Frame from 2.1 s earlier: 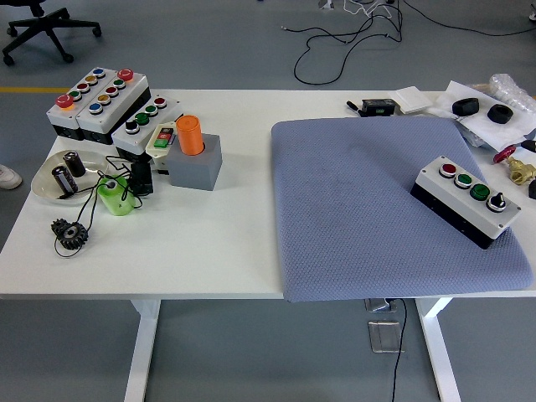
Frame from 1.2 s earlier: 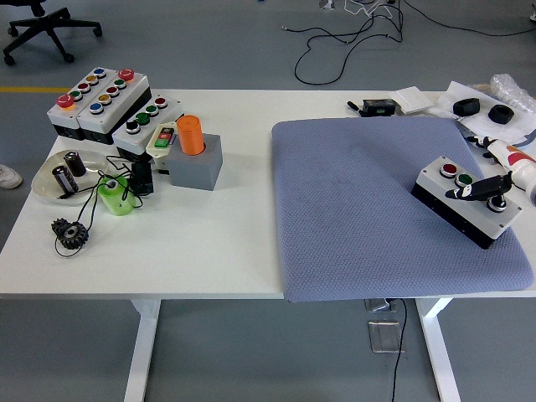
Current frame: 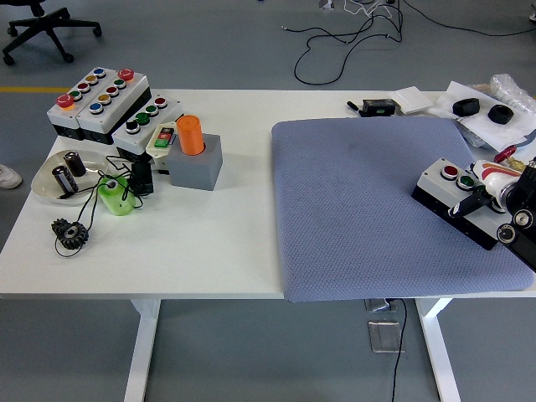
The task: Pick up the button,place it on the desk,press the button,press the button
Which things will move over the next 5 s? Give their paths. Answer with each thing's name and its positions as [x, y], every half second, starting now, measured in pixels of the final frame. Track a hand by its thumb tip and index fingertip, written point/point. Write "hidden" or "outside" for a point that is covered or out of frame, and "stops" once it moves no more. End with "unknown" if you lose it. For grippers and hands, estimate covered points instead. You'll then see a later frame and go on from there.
white and black button box: [467, 203] [474, 202] [441, 172] [395, 210] [387, 224] [394, 226] [401, 230] [409, 233] [411, 232] [412, 231] [410, 228]
five-fingered robot hand: [449, 214]/[466, 169] [456, 215]/[472, 168] [432, 193]/[439, 138] [395, 236]/[374, 182] [389, 246]/[363, 196] [396, 248]/[371, 198] [402, 252]/[376, 204] [409, 255]/[384, 206] [411, 254]/[387, 206] [410, 254]/[385, 204] [402, 248]/[376, 196]

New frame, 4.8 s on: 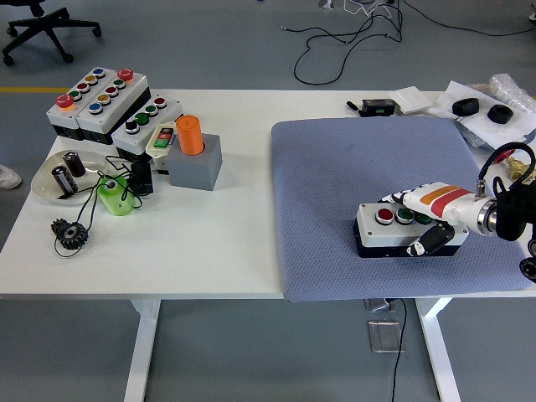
five-fingered robot hand: [407, 251]/[379, 202] [398, 238]/[375, 182] [403, 203]/[389, 137] [430, 182]/[407, 131] [421, 220]/[392, 193] [417, 230]/[390, 209] [419, 228]/[395, 213] [425, 229]/[399, 212] [426, 233]/[402, 216] [421, 222]/[395, 201] [415, 220]/[388, 198]

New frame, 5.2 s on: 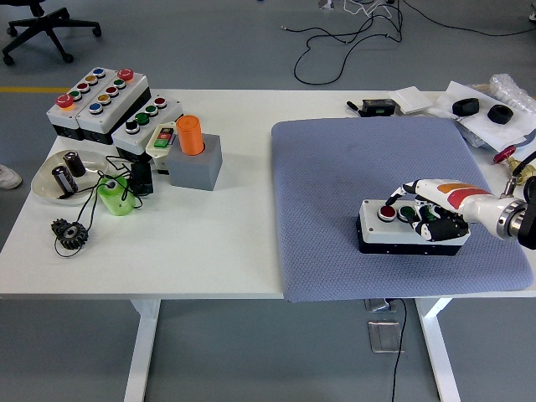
five-fingered robot hand: [414, 224]/[386, 204] [414, 227]/[385, 208] [413, 229]/[384, 210] [415, 234]/[384, 213] [415, 220]/[387, 199] [431, 183]/[405, 145] [421, 173]/[419, 113] [426, 154]/[436, 93] [458, 115]/[470, 62] [517, 100]/[497, 51] [521, 113]/[507, 39]

